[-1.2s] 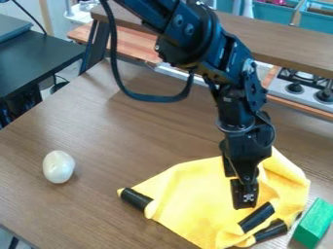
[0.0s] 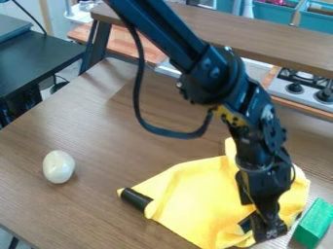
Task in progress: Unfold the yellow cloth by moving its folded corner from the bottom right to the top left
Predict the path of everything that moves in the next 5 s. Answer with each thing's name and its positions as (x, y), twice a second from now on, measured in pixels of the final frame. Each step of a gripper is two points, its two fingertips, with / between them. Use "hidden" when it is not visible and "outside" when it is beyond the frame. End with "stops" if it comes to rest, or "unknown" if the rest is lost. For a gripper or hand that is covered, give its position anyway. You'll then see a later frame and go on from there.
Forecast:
yellow cloth: (221, 196) (223, 197) (225, 198) (226, 197) (228, 193) (229, 187) (228, 181) (225, 178) (221, 176) (213, 174) (204, 172)
black robot gripper: (268, 240)/(251, 205) (269, 247)/(256, 220) (267, 243)/(260, 225) (257, 217)/(252, 204) (234, 182)/(230, 171) (215, 155)/(213, 145) (207, 130)/(206, 121) (199, 119)/(199, 110) (190, 114)/(189, 105) (181, 110)/(180, 101) (173, 103)/(172, 95)

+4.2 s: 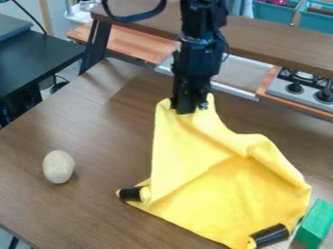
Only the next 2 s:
yellow cloth: (219, 175) (209, 173) (200, 171) (193, 171) (195, 176)
black robot gripper: (186, 113)/(184, 104) (178, 107)/(177, 98) (170, 101)/(169, 92) (163, 97)/(161, 88) (158, 106)/(153, 92)

